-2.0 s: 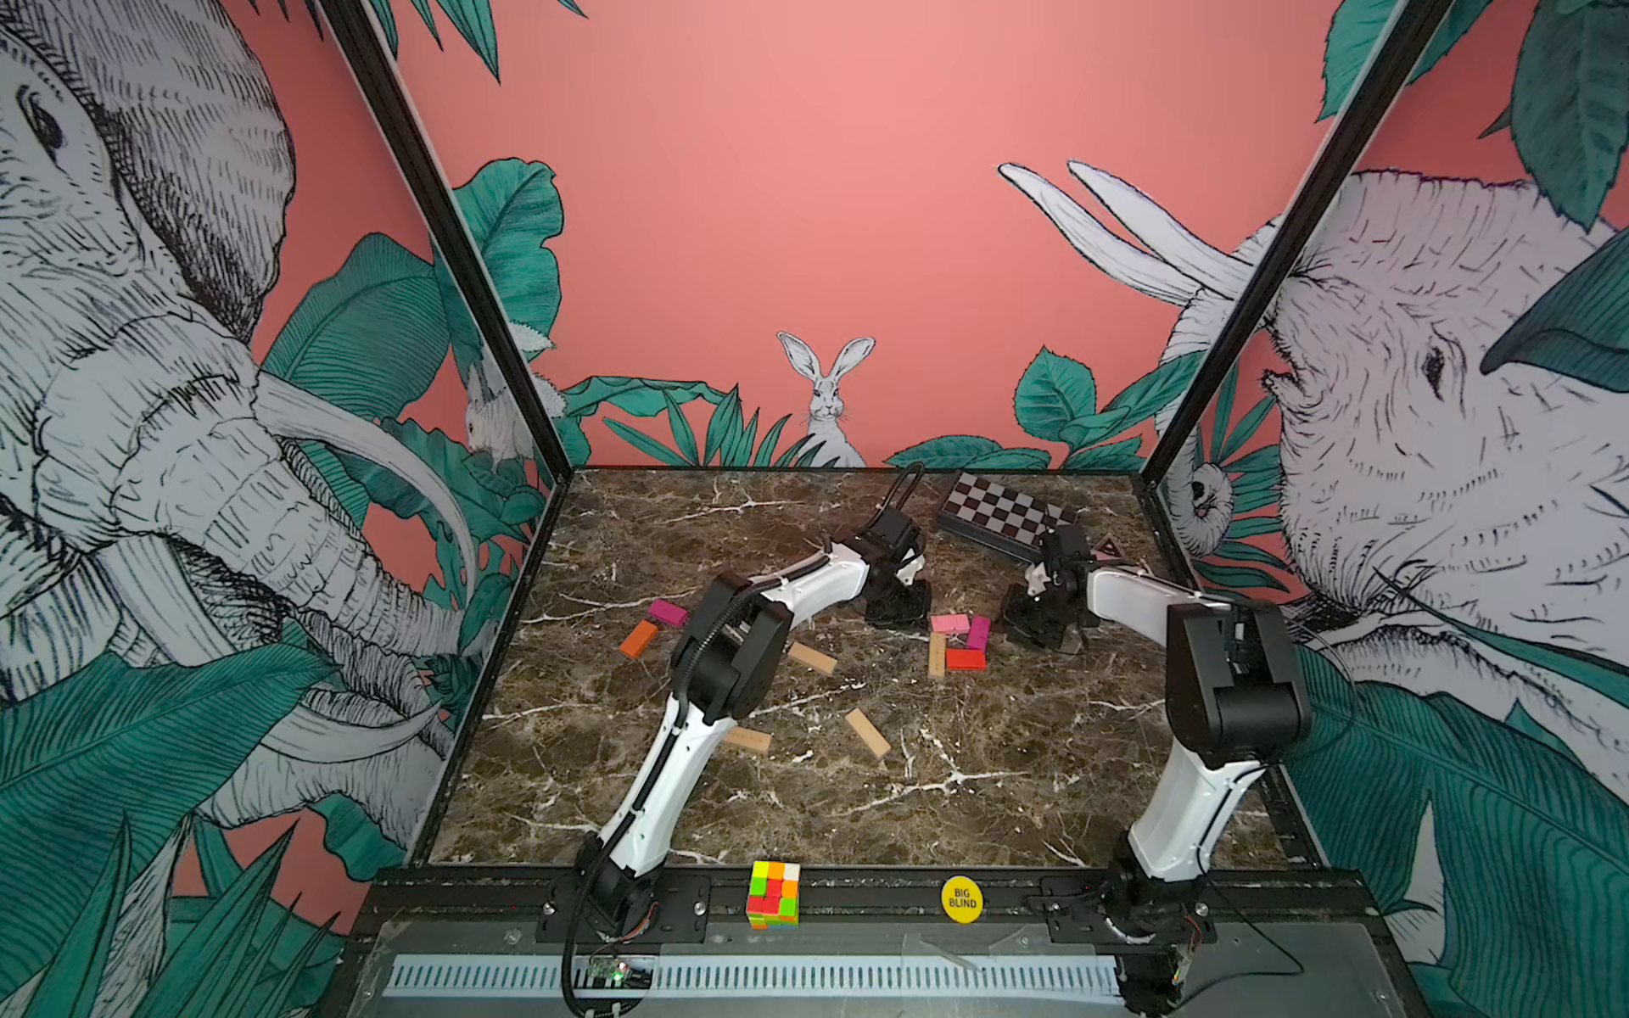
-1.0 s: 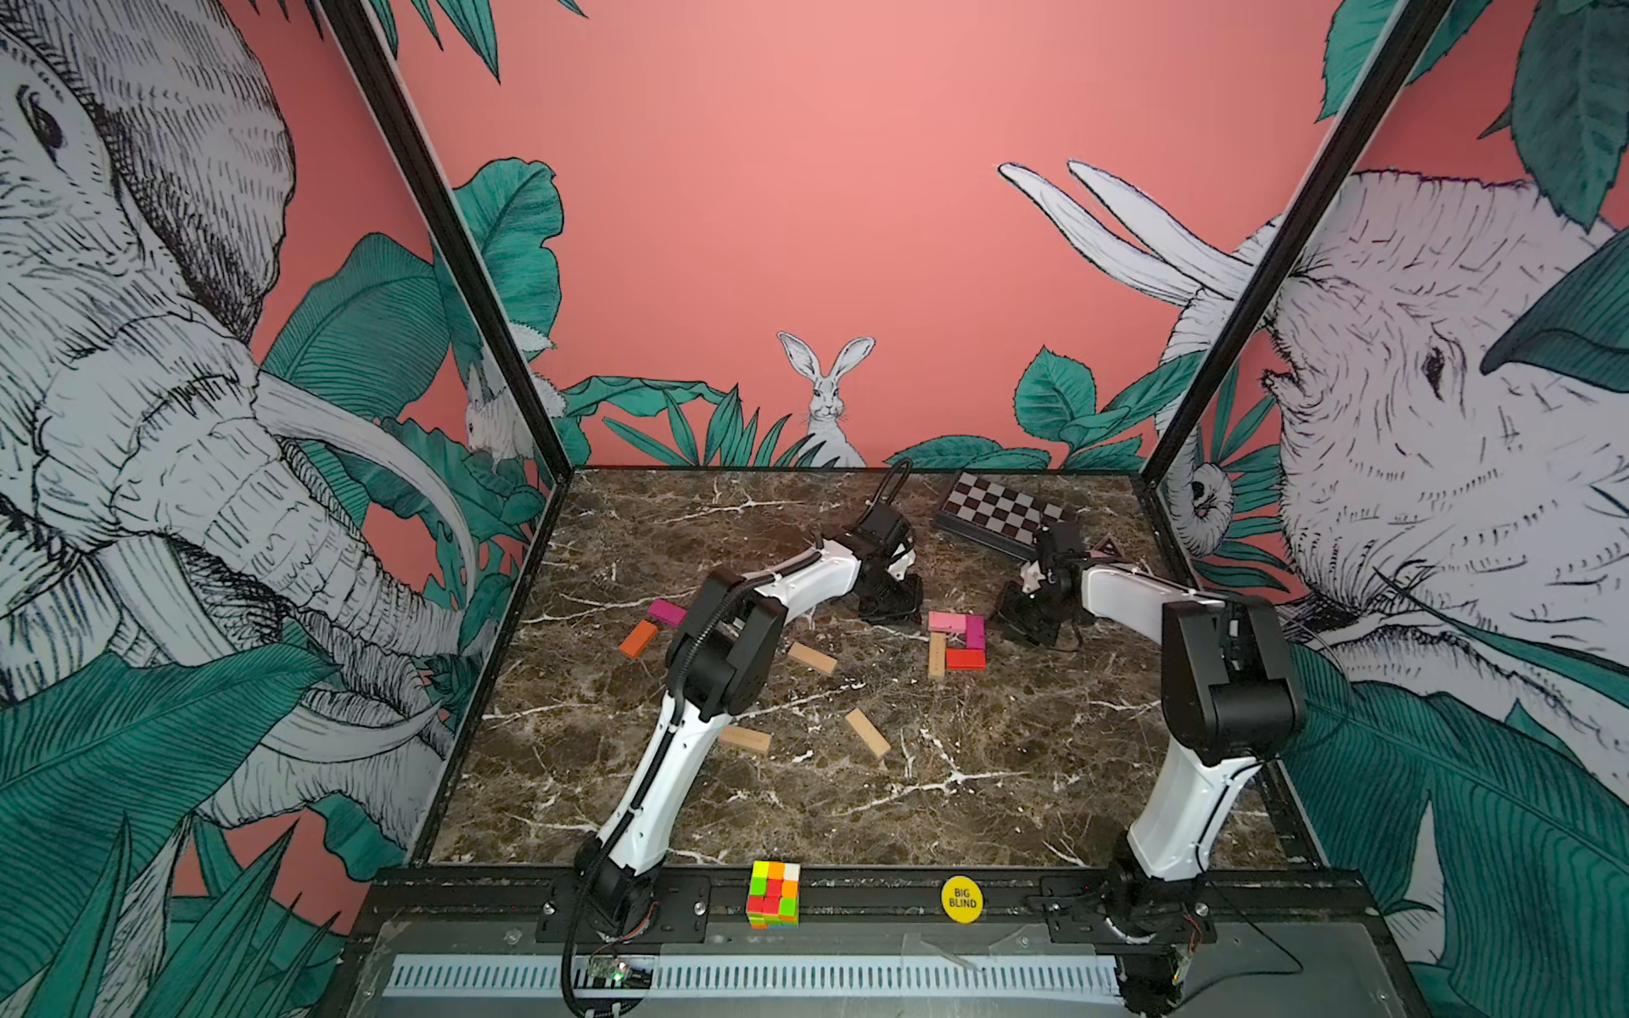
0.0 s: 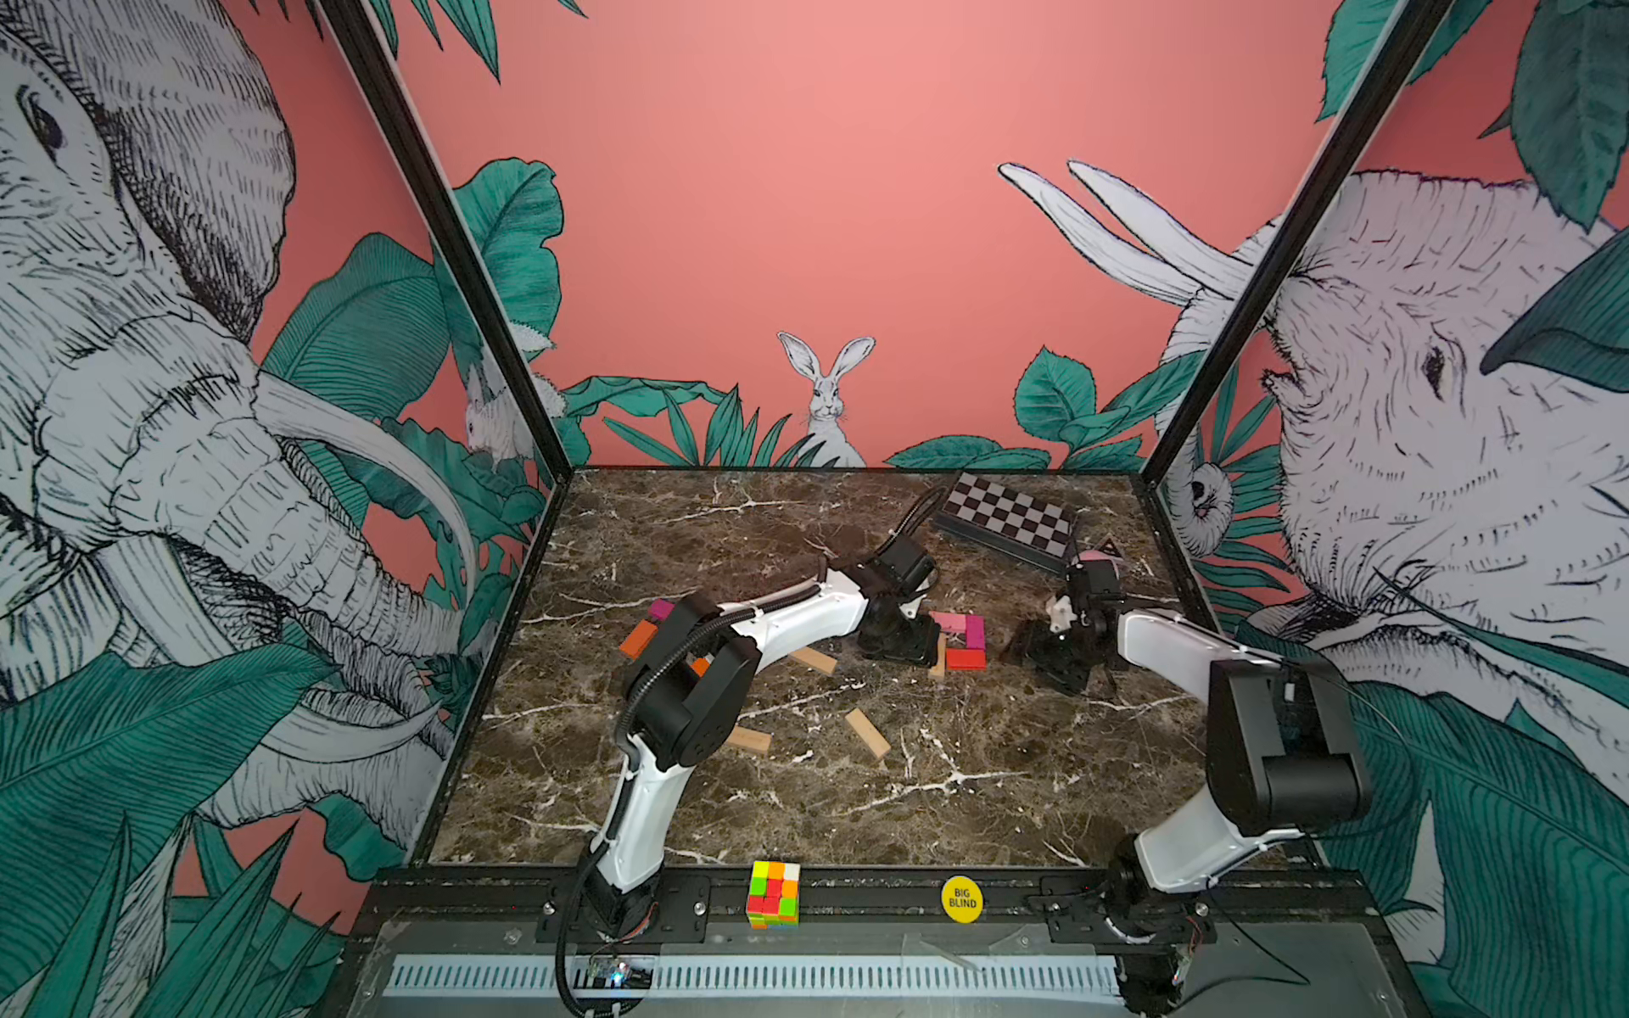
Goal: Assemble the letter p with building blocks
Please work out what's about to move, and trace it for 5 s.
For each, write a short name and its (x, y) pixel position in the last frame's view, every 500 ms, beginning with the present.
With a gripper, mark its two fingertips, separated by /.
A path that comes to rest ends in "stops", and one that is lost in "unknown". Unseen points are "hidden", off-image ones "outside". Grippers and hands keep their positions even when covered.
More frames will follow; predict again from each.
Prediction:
robot's left gripper: (898, 655)/(934, 660) (912, 655)/(942, 662) (921, 660)/(948, 667) stops

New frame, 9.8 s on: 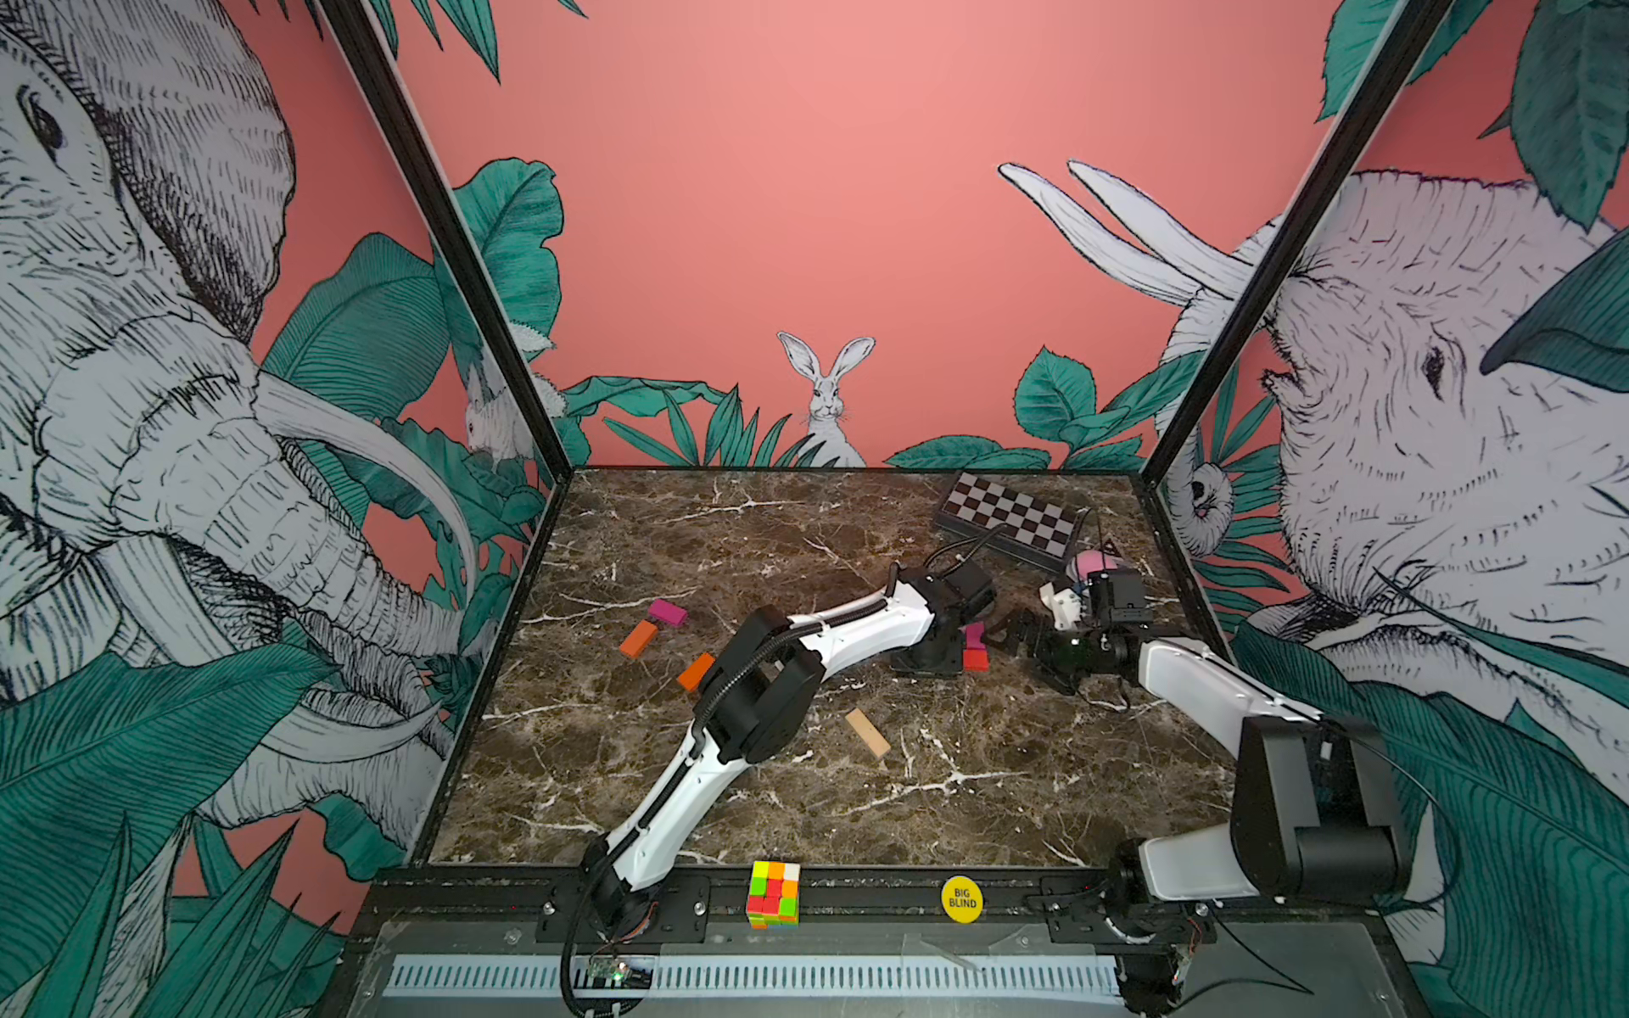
robot's left gripper: (913, 670)/(940, 671) (904, 659)/(934, 661) (896, 647)/(912, 648) (899, 666)/(914, 667) (905, 667)/(919, 668) (909, 664)/(923, 665) (916, 657)/(930, 658) (918, 652)/(932, 653) (916, 654)/(929, 655) (889, 633)/(907, 635) (802, 641)/(856, 647)
robot's right gripper: (983, 638)/(1021, 668) (982, 637)/(1020, 668) (974, 637)/(1007, 672) (966, 633)/(998, 669) (960, 629)/(990, 664) (956, 627)/(986, 662) (955, 626)/(984, 661) (955, 626)/(984, 661) (955, 626)/(984, 661) (972, 626)/(1009, 659) (952, 653)/(1006, 662)

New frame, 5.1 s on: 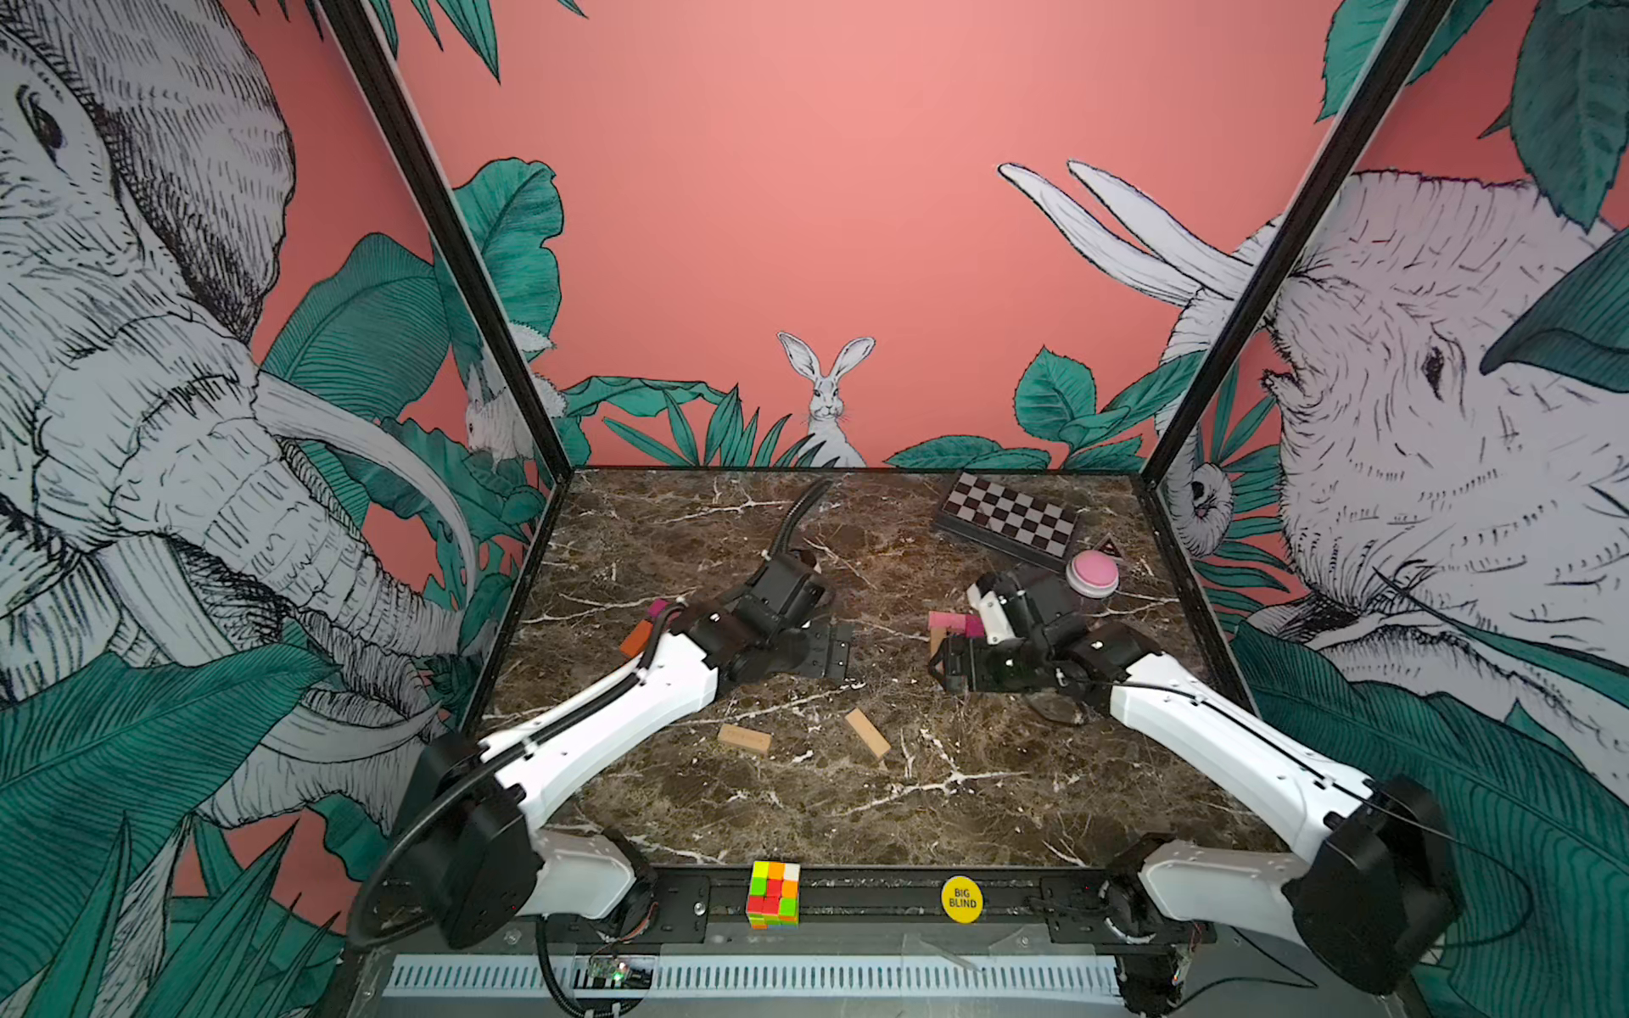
robot's left gripper: (785, 640)/(847, 649) (704, 658)/(773, 668) (695, 672)/(764, 683) (694, 674)/(763, 685) (694, 679)/(763, 691) (707, 668)/(775, 686) stops
robot's right gripper: (930, 668)/(985, 669) (854, 727)/(900, 708) (855, 743)/(883, 731) (860, 744)/(881, 735) (885, 730)/(899, 726) (937, 726)/(952, 727) (929, 710)/(943, 712) stops

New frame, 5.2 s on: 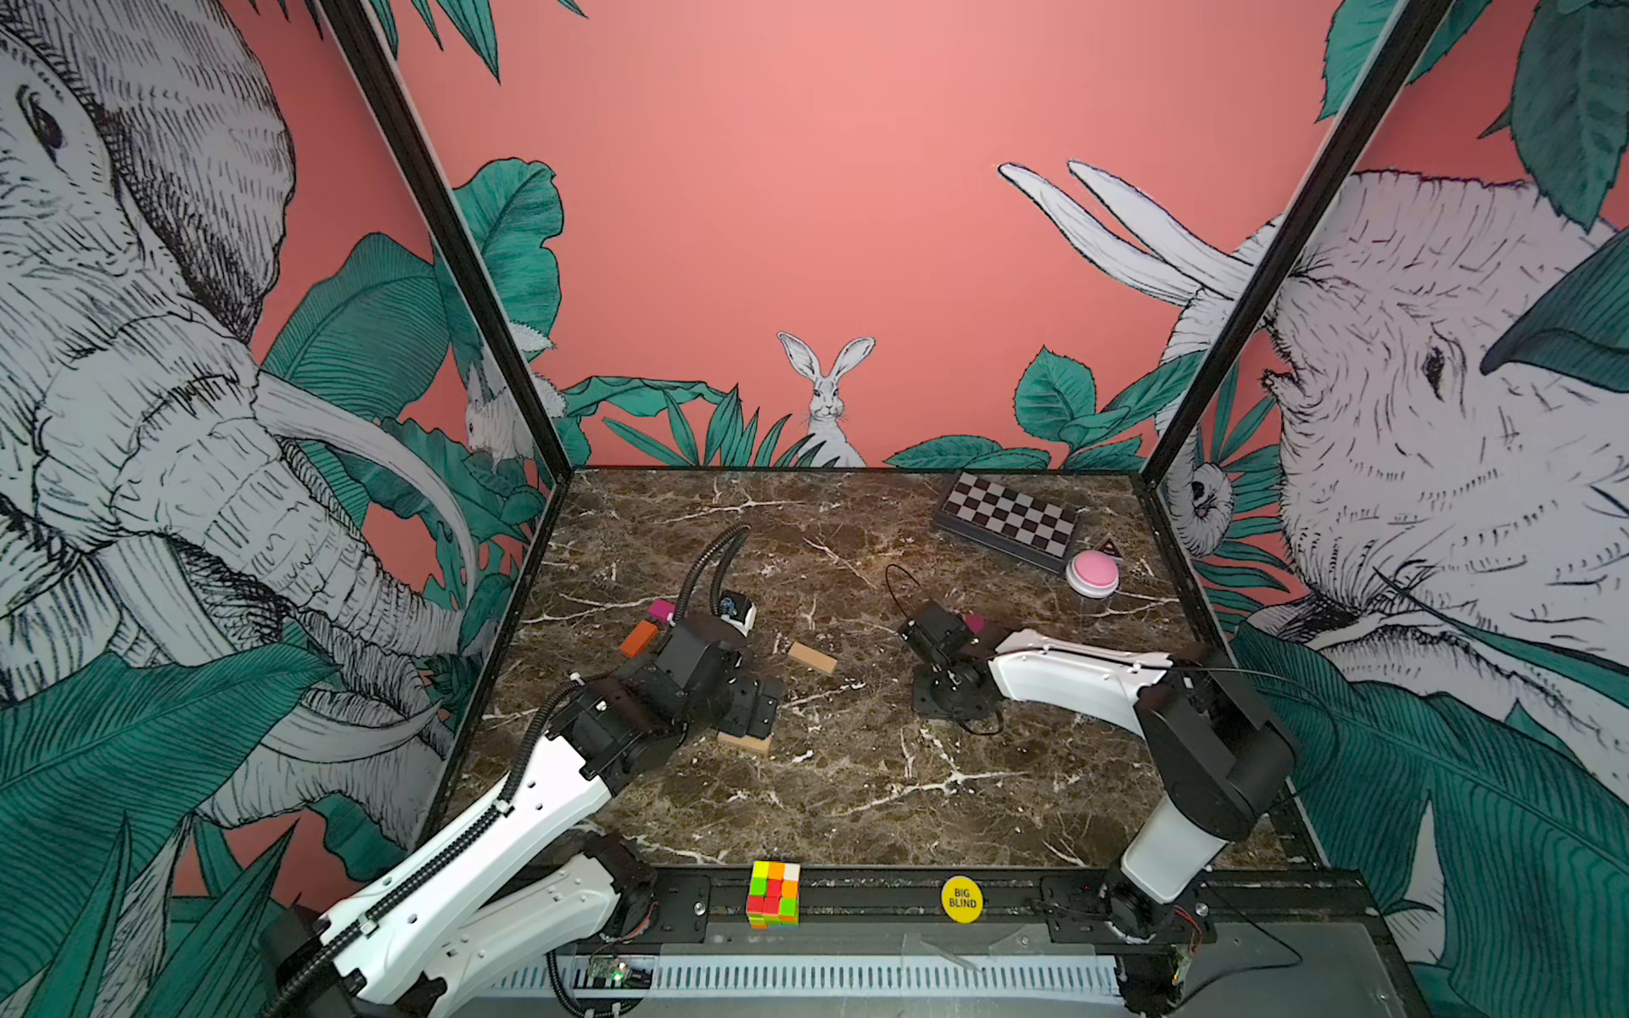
robot's left gripper: (710, 667)/(777, 688) (710, 668)/(777, 688) (711, 668)/(777, 689) (710, 668)/(777, 688) (711, 668)/(777, 689) (711, 669)/(778, 689) (712, 669)/(778, 689) (711, 669)/(777, 689) (712, 670)/(778, 690) (707, 640)/(773, 652) (649, 607)/(709, 601)
robot's right gripper: (930, 704)/(944, 706) (930, 704)/(944, 706) (932, 703)/(946, 705) (931, 703)/(945, 705) (931, 703)/(945, 705) (931, 703)/(946, 704) (931, 700)/(944, 701) (920, 696)/(951, 700) (934, 681)/(988, 689) (935, 667)/(999, 668) (902, 670)/(960, 667)

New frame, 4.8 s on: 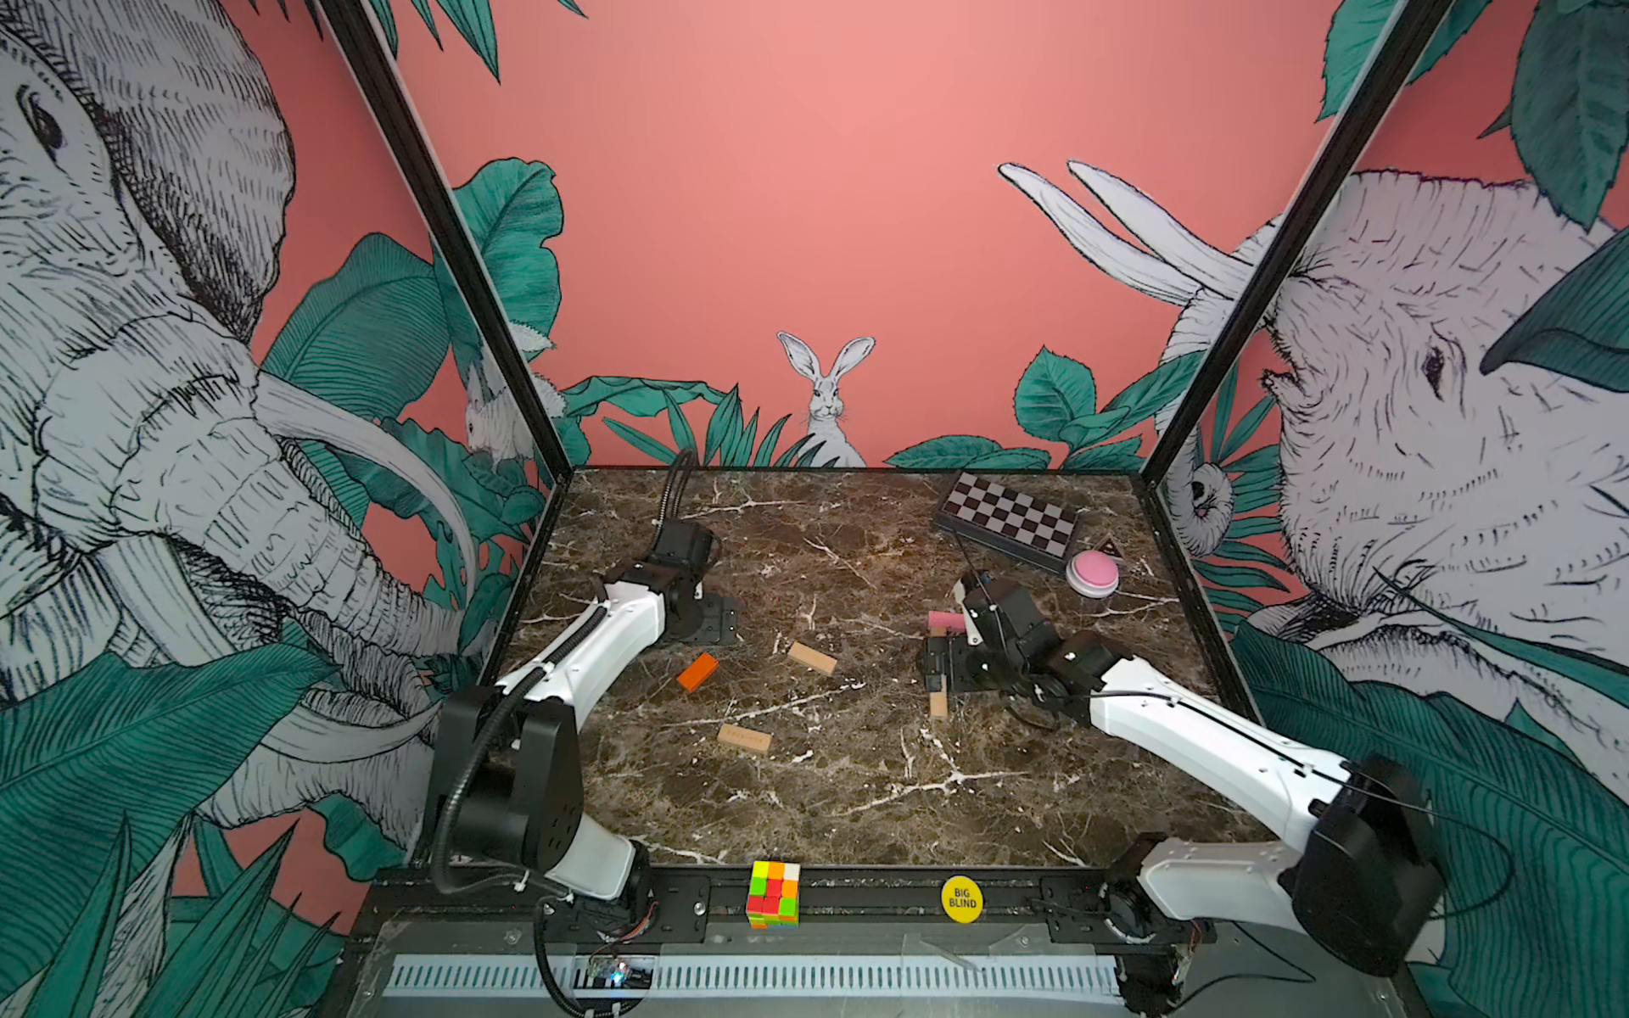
magenta block: hidden (667, 613) (672, 616) (674, 618) (675, 618) (684, 618) (729, 616) (750, 612) (764, 611) stops
robot's left gripper: (661, 630)/(724, 629) (650, 601)/(706, 594) (656, 608)/(711, 604) (644, 605)/(697, 602) (647, 616)/(694, 614) (664, 619)/(700, 618) (715, 624)/(750, 623) (734, 610)/(768, 608) (749, 611)/(783, 609) stops
robot's right gripper: (918, 660)/(979, 657) (893, 676)/(949, 673) (897, 662)/(952, 658) (897, 668)/(953, 665) (898, 667)/(954, 664) (899, 666)/(956, 664) (898, 666)/(954, 665) stops

